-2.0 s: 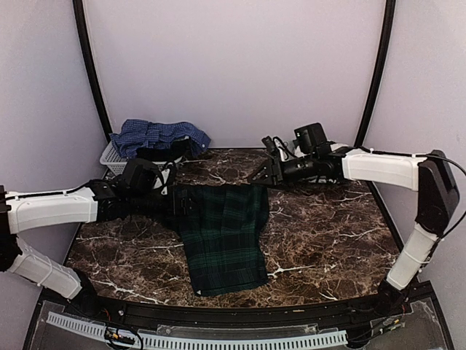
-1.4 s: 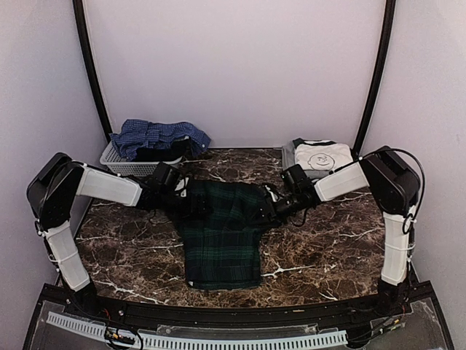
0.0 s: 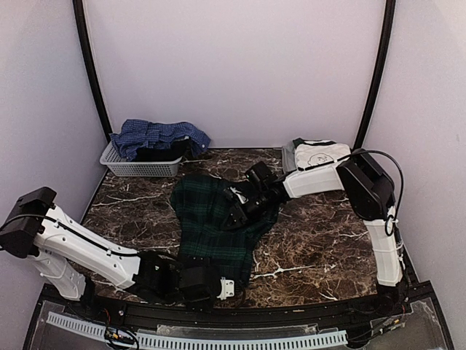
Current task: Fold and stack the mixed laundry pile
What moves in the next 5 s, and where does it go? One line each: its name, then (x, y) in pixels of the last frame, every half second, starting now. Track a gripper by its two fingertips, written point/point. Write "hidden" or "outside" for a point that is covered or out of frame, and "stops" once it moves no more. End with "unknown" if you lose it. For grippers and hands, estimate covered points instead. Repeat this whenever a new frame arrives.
dark green plaid garment: (220, 227) (220, 227) (219, 229) (220, 230) (220, 230) (220, 230) (227, 236) (234, 244) (238, 245) (234, 252) (232, 254)
robot's left gripper: (212, 263)/(212, 296) (209, 259)/(210, 276) (214, 261)/(214, 262) (212, 270)/(211, 293) (221, 276)/(220, 297) (217, 279)/(217, 280) (218, 269)/(218, 271) (207, 276)/(207, 278) (215, 255)/(214, 256) (233, 226)/(232, 228) (245, 200)/(241, 218)
robot's right gripper: (222, 230)/(228, 230) (223, 231)/(227, 230) (223, 242)/(227, 240) (225, 240)/(229, 239) (227, 234)/(231, 233) (227, 235)/(230, 234) (234, 249)/(238, 246) (242, 196)/(251, 193) (239, 226)/(243, 225) (230, 238)/(233, 238) (229, 230)/(235, 229)

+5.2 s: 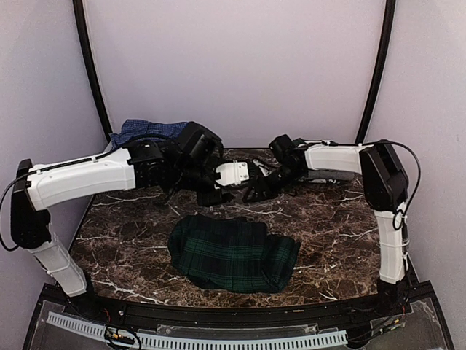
dark green plaid garment: (232, 254) (232, 254) (232, 254) (235, 254) (227, 247) (214, 233) (212, 229) stops
robot's left gripper: (229, 176)/(232, 197) (177, 211)/(192, 220) (188, 223)/(202, 225) (208, 217)/(211, 217) (207, 232)/(210, 232) (174, 209)/(190, 207) (208, 189)/(225, 210) (241, 235)/(246, 254) (249, 246)/(250, 249) (249, 239)/(250, 240) (250, 236)/(251, 237)
robot's right gripper: (244, 202)/(251, 201) (256, 218)/(266, 219) (253, 232)/(262, 235) (266, 235)/(267, 235) (259, 244)/(260, 244) (240, 202)/(253, 200) (281, 150)/(298, 155) (283, 205)/(297, 213) (272, 219)/(285, 230) (258, 221)/(272, 238) (243, 222)/(255, 241)

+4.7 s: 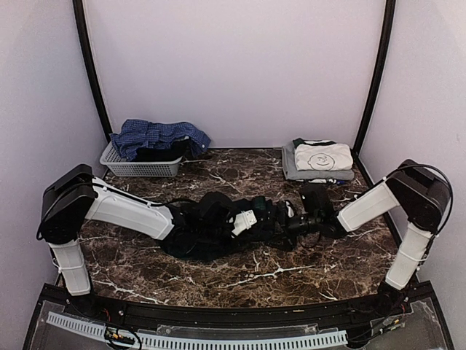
dark green plaid garment: (216, 228) (214, 230) (213, 229) (234, 205) (246, 174) (266, 154) (289, 140) (303, 143) (312, 150) (315, 152) (316, 152)
robot's left gripper: (249, 238)/(250, 239) (249, 239)/(249, 241) (246, 238)/(248, 242) (231, 214)/(242, 239) (217, 225)/(231, 251) (217, 231)/(231, 256) (215, 232)/(229, 257) (214, 234)/(228, 259) (212, 234)/(227, 259) (210, 236)/(226, 260) (203, 228)/(222, 248)
robot's right gripper: (252, 225)/(266, 244) (238, 217)/(249, 233) (240, 223)/(242, 224) (262, 194)/(264, 194) (268, 148)/(270, 148) (291, 141)/(294, 141) (301, 116)/(304, 116) (323, 123)/(325, 123) (341, 136)/(342, 136) (343, 147)/(352, 151) (351, 141)/(369, 146)

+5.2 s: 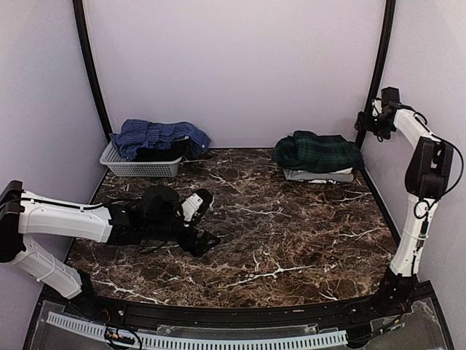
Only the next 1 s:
robot's left gripper: (200, 222)/(219, 241) (168, 166)/(192, 167) (148, 153)/(173, 148)
robot's right gripper: (355, 126)/(375, 133) (339, 99)/(358, 105) (298, 139)/(317, 142)

